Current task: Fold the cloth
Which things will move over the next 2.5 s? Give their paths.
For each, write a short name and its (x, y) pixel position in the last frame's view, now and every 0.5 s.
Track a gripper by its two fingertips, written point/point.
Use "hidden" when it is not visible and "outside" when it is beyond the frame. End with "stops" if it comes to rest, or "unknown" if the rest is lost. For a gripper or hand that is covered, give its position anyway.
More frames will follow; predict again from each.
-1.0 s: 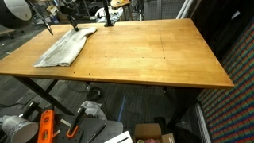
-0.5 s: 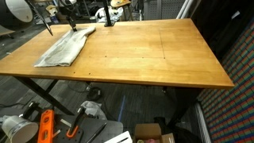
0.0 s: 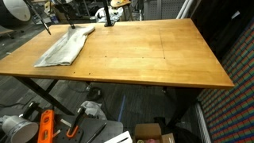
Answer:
gripper: (74, 28)/(74, 28) (73, 28)/(73, 28) (71, 29)/(70, 27) (68, 22)/(64, 20) (68, 18)/(61, 18) (75, 19)/(67, 19)

